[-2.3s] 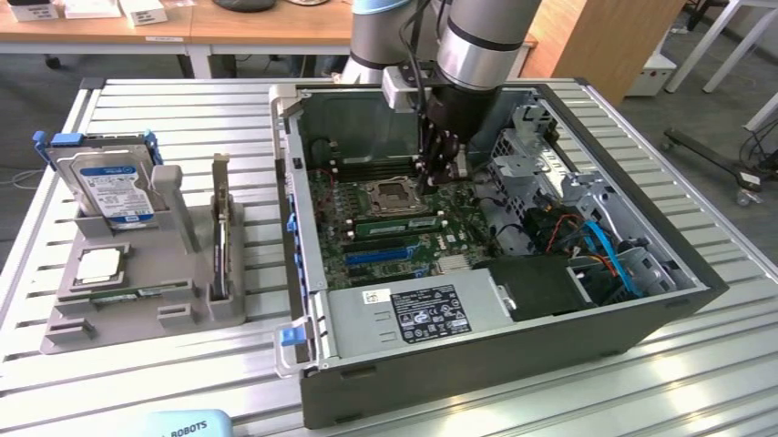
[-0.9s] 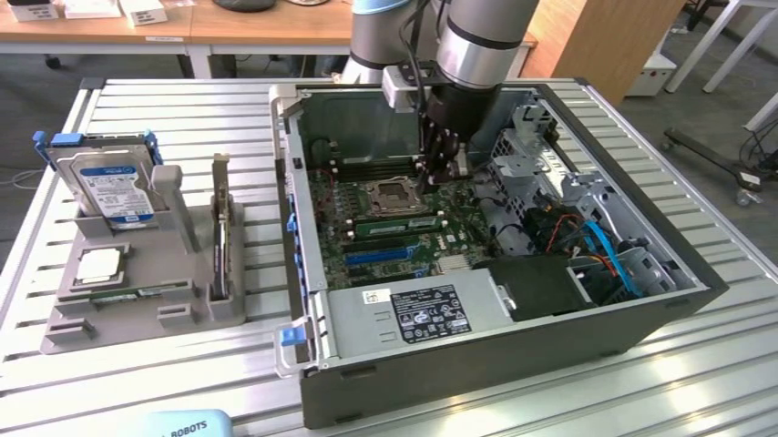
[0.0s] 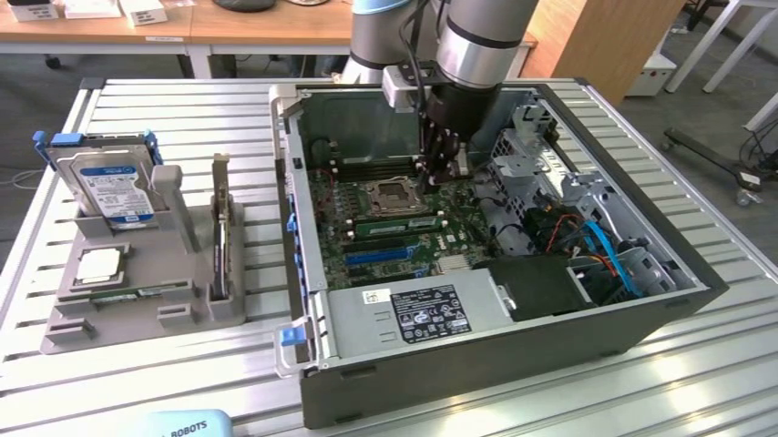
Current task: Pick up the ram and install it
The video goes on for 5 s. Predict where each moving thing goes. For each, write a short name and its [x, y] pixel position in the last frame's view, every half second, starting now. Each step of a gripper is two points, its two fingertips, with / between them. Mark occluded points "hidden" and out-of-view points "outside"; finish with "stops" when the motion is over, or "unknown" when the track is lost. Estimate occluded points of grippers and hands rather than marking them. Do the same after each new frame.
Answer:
gripper: [428, 191]/[428, 191] [429, 192]/[429, 192] [429, 193]/[429, 193] [430, 193]/[430, 194] [430, 193]/[430, 193] [435, 193]/[435, 193] [439, 193]/[439, 193] [444, 192]/[444, 192] stops

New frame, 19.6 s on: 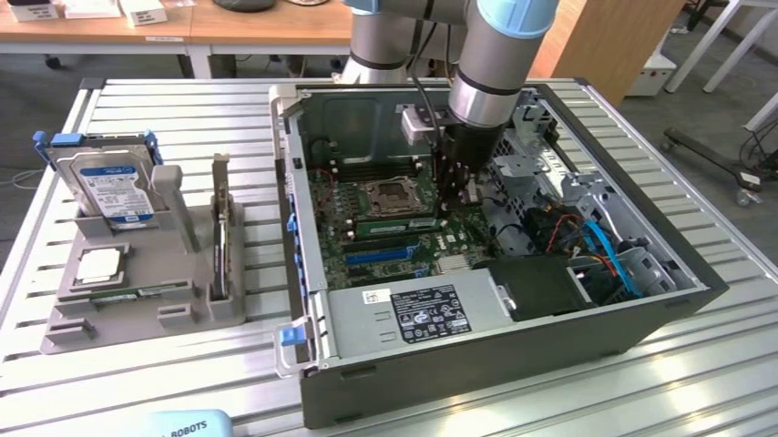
gripper: [440, 217]/[441, 217] [441, 216]/[441, 216] [442, 213]/[442, 213] [444, 207]/[444, 208] [445, 203]/[445, 203] [446, 201]/[446, 201] [446, 201]/[446, 201] [443, 201]/[443, 201] [435, 202]/[435, 202] [424, 203]/[424, 203] [412, 204]/[412, 204]

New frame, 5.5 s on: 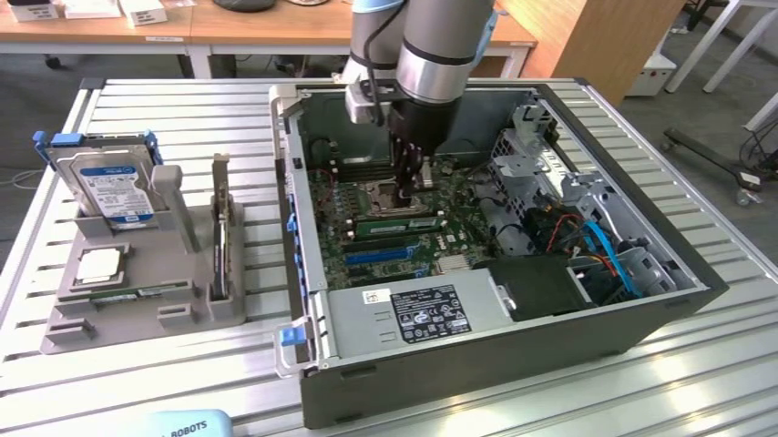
gripper: [401, 205]/[401, 205] [393, 206]/[393, 206] [391, 206]/[391, 206] [389, 206]/[389, 206] [389, 207]/[389, 207] [390, 208]/[390, 208] [390, 209]/[390, 210] [389, 211]/[389, 212] stops

